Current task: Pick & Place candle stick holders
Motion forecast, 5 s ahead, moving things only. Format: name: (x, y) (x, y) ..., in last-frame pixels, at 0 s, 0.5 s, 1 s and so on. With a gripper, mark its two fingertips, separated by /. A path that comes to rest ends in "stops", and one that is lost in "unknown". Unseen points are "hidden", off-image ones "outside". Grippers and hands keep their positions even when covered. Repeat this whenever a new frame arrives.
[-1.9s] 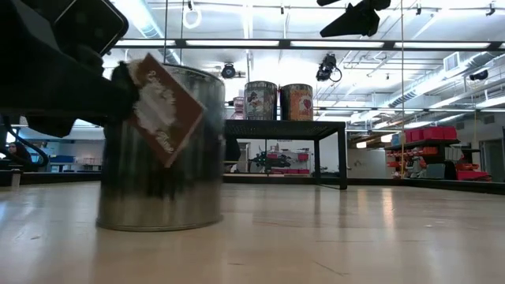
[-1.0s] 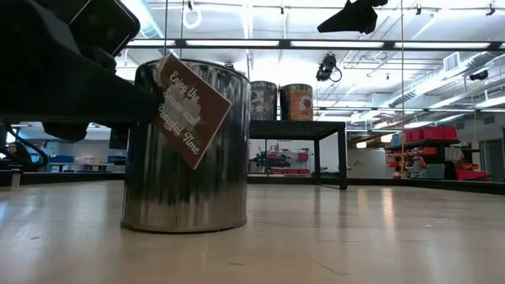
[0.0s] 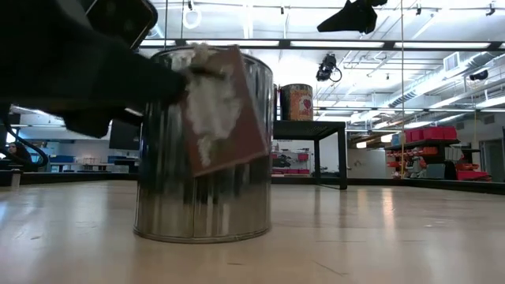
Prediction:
silver metal candle holder with brown tag: (205, 145) (233, 146) (227, 133) (213, 68) (208, 63) (206, 78) (216, 94) (222, 100) (222, 102) (225, 100) (227, 100)
robot's left gripper: (240, 129)/(193, 86) (255, 126)/(218, 91) (248, 116)/(207, 79) (221, 50)/(203, 16) (205, 50)/(206, 35) (201, 72)/(206, 61) (211, 87)/(219, 78) (221, 96)/(228, 87) (217, 100)/(228, 90) (220, 97)/(230, 86) (222, 92)/(232, 81)

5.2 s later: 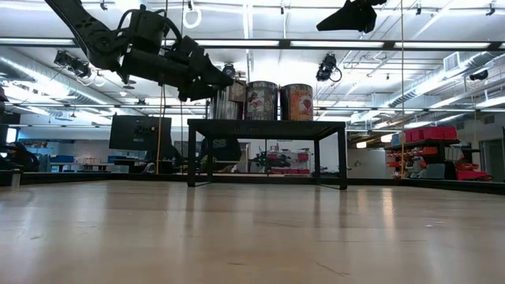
robot's left gripper: (222, 92)/(232, 81) (220, 83)/(230, 70) (220, 54)/(214, 28) (211, 43)/(199, 22) (208, 40)/(191, 10) (208, 40)/(191, 9) (195, 20)/outside (151, 23)/outside (136, 81)/(105, 62) (139, 51)/(114, 25) (132, 53)/(93, 26)
robot's right gripper: outside/(318, 28) outside/(318, 28) outside/(318, 28) outside/(318, 28) outside/(338, 30) (391, 105)/(383, 124) (405, 38)/(388, 72) (405, 32)/(387, 68) (406, 60)/(387, 81) stops

